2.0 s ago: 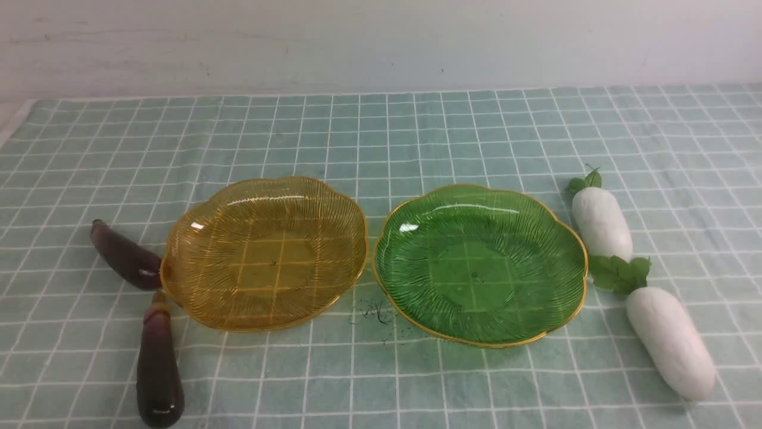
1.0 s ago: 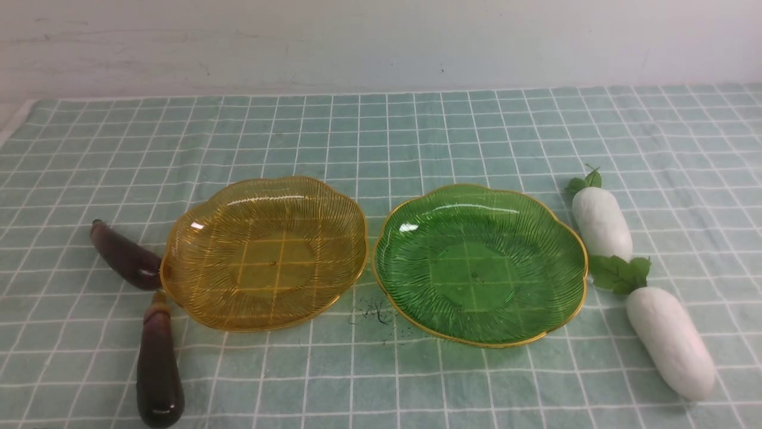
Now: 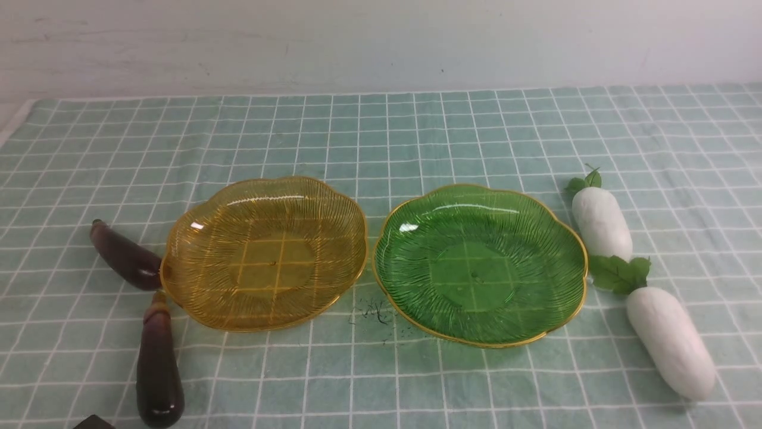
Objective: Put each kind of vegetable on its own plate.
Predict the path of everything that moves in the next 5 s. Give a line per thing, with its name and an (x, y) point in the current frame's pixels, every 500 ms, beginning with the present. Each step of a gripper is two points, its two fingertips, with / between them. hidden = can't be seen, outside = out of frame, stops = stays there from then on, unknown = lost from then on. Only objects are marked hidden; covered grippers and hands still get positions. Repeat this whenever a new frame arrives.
white radish with green leaves: (663, 332) (663, 332) (663, 332) (663, 332) (664, 332) (622, 310) (551, 272) (492, 263) (486, 273) stops
robot's left gripper: outside (97, 397)/(97, 397) outside outside outside outside outside outside stops
robot's right gripper: outside outside (741, 331)/(751, 330) (695, 311)/(727, 309) (656, 369)/(708, 365) (674, 334)/(721, 328) (548, 246)/(581, 246) (498, 281)/(544, 280) (593, 189)/(645, 189) (594, 223)/(638, 229) (583, 230)/(617, 235)

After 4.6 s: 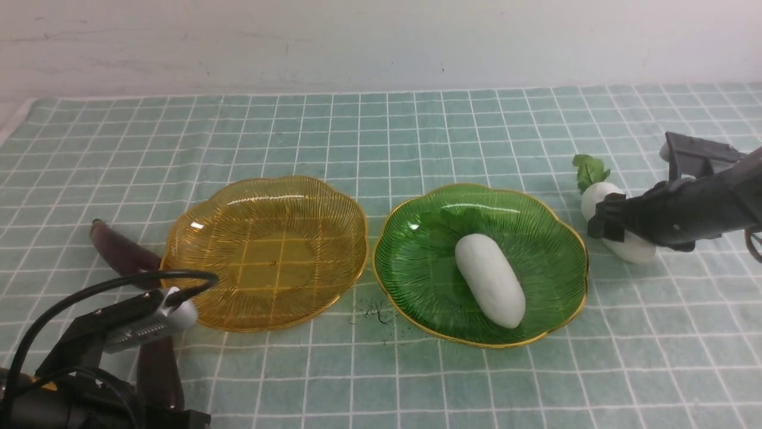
white radish with green leaves: (616, 218) (598, 206) (580, 193) (560, 213) (541, 242) (528, 258) stops
dark purple eggplant: (158, 367) (158, 367) (158, 367) (158, 367) (158, 367) (158, 367) (158, 367) (158, 367) (158, 367) (162, 364) (180, 307)
robot's left gripper: outside outside outside outside outside outside outside outside (137, 390)/(177, 381) (149, 393)/(188, 385) (103, 355)/(147, 354)
robot's right gripper: (592, 232)/(635, 238) (576, 219)/(608, 223) (553, 186)/(584, 196) (537, 244)/(576, 240) (527, 273)/(572, 267) (529, 245)/(576, 239) (610, 153)/(669, 142) (734, 317)/outside (758, 371)/(758, 371) stops

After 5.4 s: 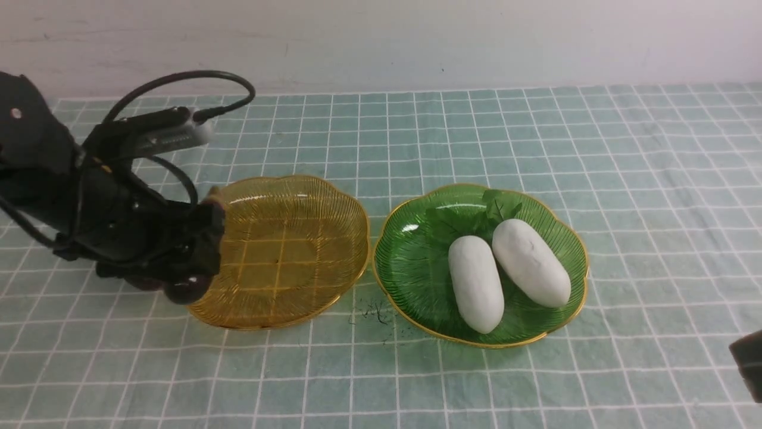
dark purple eggplant: (196, 251) (280, 246) (312, 262) stops
dark purple eggplant: (126, 256) (126, 256) (126, 256) (125, 257) (122, 259) (155, 247) (251, 236) (269, 265) (221, 257) (246, 264) (265, 269)
robot's left gripper: (165, 275)/(203, 269) (264, 251)/(297, 239) (172, 217)/(214, 199) (98, 267)/(138, 236) (110, 282)/(141, 259) (141, 260)/(170, 247) (241, 252)/(270, 250) (247, 243)/(283, 245) (247, 243)/(284, 245) (248, 243)/(283, 245) (264, 249)/(264, 249)
robot's right gripper: (748, 358)/(748, 358) (740, 346)/(740, 346) (745, 356)/(745, 356) (743, 352)/(743, 352) (742, 351)/(742, 351) (730, 331)/(730, 331) (725, 333)/(725, 333) outside outside outside outside

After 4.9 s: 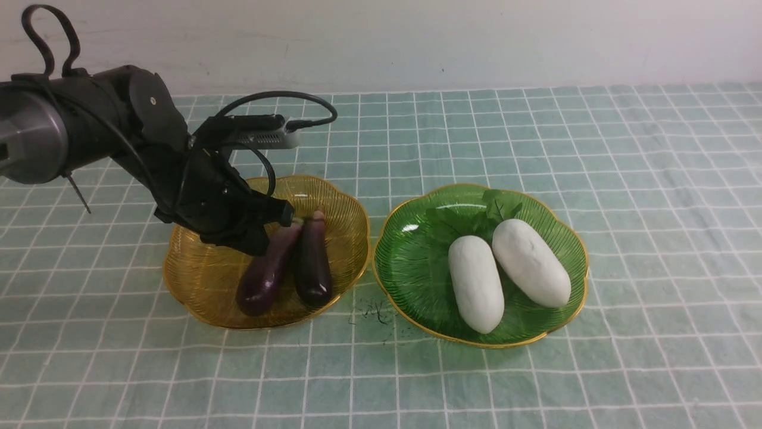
robot's left gripper: (264, 249)/(264, 249) (260, 249)/(260, 249) (217, 200)/(217, 200) (126, 184)/(126, 184) (15, 316)/(15, 316) outside outside (21, 410)/(21, 410) outside stops

